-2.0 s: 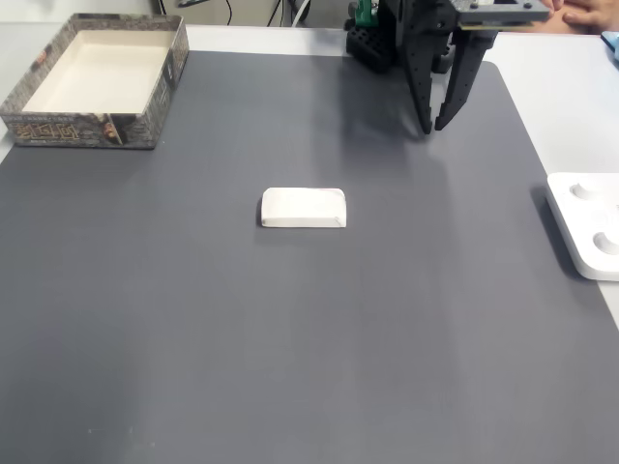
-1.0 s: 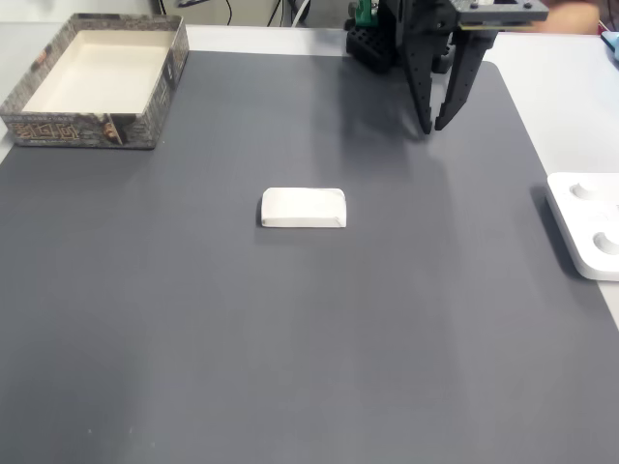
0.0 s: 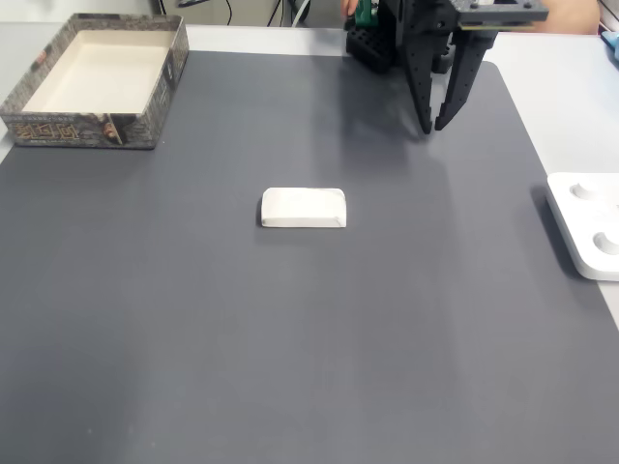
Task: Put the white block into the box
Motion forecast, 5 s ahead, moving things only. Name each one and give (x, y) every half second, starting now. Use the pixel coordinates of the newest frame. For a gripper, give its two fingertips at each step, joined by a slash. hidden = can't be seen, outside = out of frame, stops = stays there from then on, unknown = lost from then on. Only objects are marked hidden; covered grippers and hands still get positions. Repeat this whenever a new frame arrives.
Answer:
black robot gripper: (427, 132)/(438, 129) (424, 129)/(435, 125) (417, 120)/(427, 117) (397, 95)/(407, 92) (363, 91)/(373, 90) (339, 114)/(349, 114) (314, 137)/(325, 137) (307, 149)/(318, 148) (303, 158)/(315, 156) (300, 167)/(311, 163) (302, 170)/(313, 165)

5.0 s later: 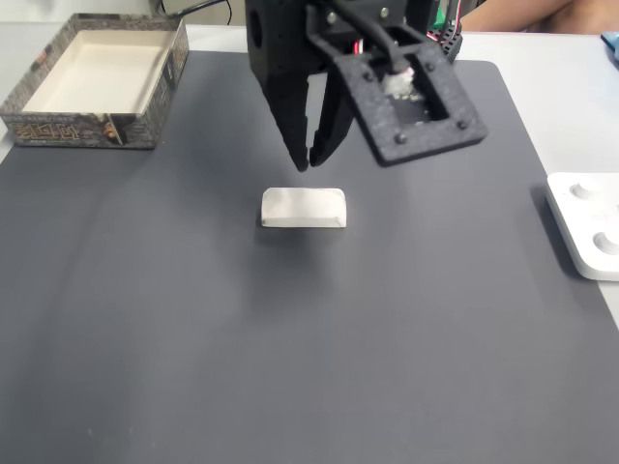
black robot gripper: (302, 170)/(313, 165) (311, 173)/(321, 163) (308, 172)/(315, 160) (305, 172)/(309, 157) (300, 178)/(305, 155) (299, 183)/(304, 155) (297, 194)/(302, 162) (303, 212)/(306, 174) (305, 223)/(308, 181) (306, 228)/(309, 185) (304, 232)/(307, 188)

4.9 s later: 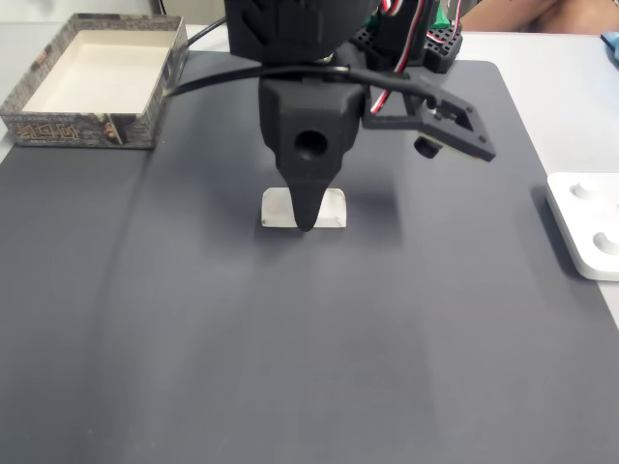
white block: (304, 208) (304, 208) (304, 208) (304, 208) (303, 210) (303, 211) (307, 206) (308, 170) (303, 127) (273, 77) (233, 28)
black robot gripper: (305, 231)/(308, 188) (303, 234)/(307, 190) (304, 236)/(307, 192) (304, 237)/(306, 195) (302, 234)/(304, 197) (301, 234)/(304, 198) (305, 229)/(308, 193) (304, 191)/(311, 156) (294, 144)/(314, 110) (258, 88)/(289, 61) (210, 34)/(254, 18)

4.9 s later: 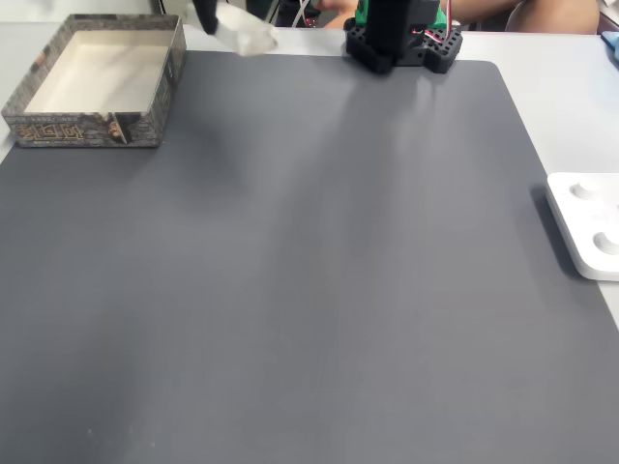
white block: (233, 28) hidden hidden (94, 62) (109, 68) (108, 65) (104, 68) (106, 72) (108, 77) stops
black robot gripper: (210, 34)/(254, 18) outside outside (73, 57)/(118, 67) (91, 66)/(133, 72) (90, 62)/(131, 70) (85, 66)/(129, 73) outside outside outside (218, 18)/(228, 17)

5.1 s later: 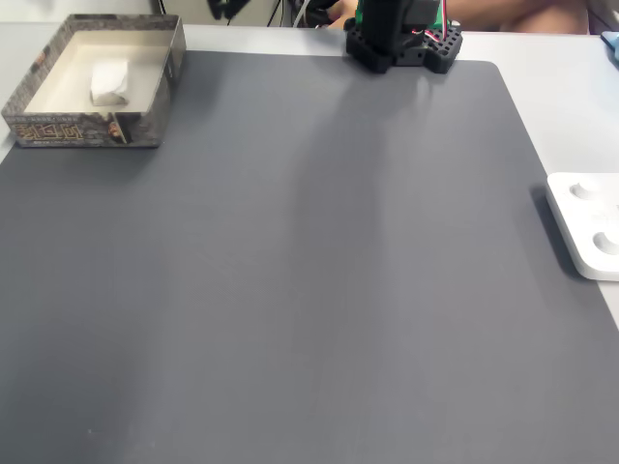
black robot gripper: (218, 18)/(228, 17) (321, 47)/(332, 46) (384, 67)/(395, 66) (389, 78)/(400, 76) (398, 95)/(409, 93) (406, 113)/(418, 110) (415, 130)/(426, 126) (421, 133)/(432, 130) stops

